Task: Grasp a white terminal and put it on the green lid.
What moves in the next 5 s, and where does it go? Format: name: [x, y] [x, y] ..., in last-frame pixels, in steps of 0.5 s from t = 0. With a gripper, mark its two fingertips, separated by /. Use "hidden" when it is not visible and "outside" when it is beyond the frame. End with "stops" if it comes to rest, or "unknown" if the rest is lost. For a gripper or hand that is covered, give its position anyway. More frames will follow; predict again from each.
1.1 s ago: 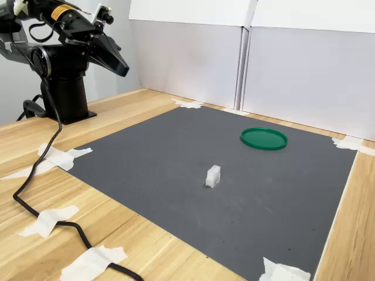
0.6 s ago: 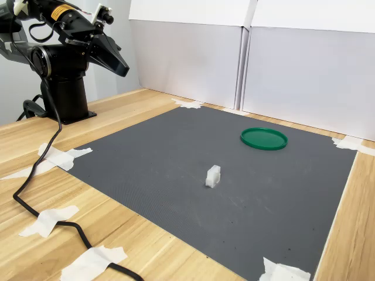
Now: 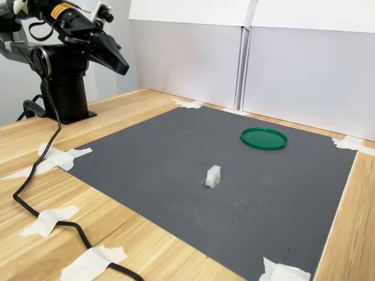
black robot gripper: [125, 71]/[128, 70] [136, 38]/[139, 36] [144, 50]/[149, 47] [149, 39]/[163, 32] [175, 28]/[193, 22] [187, 62]/[204, 51] [197, 96]/[214, 80] [201, 129]/[217, 110] [205, 162]/[219, 140] [207, 183]/[221, 160] [208, 188]/[220, 169]

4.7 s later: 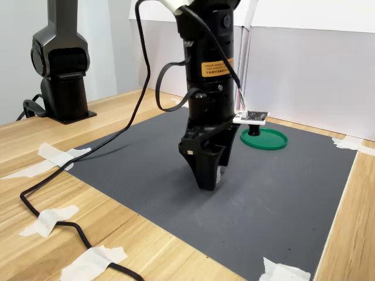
white plastic terminal: [213, 176] hidden hidden hidden hidden [258, 100] [259, 119] [258, 128] [258, 133] stops
black robot gripper: [207, 188]/[221, 164] [209, 188]/[220, 171] [214, 168]/[221, 157] [228, 120]/[229, 112] [251, 88]/[243, 85] [265, 107]/[254, 102] [267, 127]/[255, 121] [268, 131]/[254, 124] [278, 94]/[262, 90] outside outside

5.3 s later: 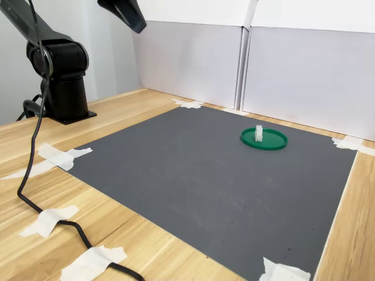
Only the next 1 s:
black robot gripper: [141, 30]/[144, 28] [137, 43]/[140, 41] [134, 53]/[137, 52]

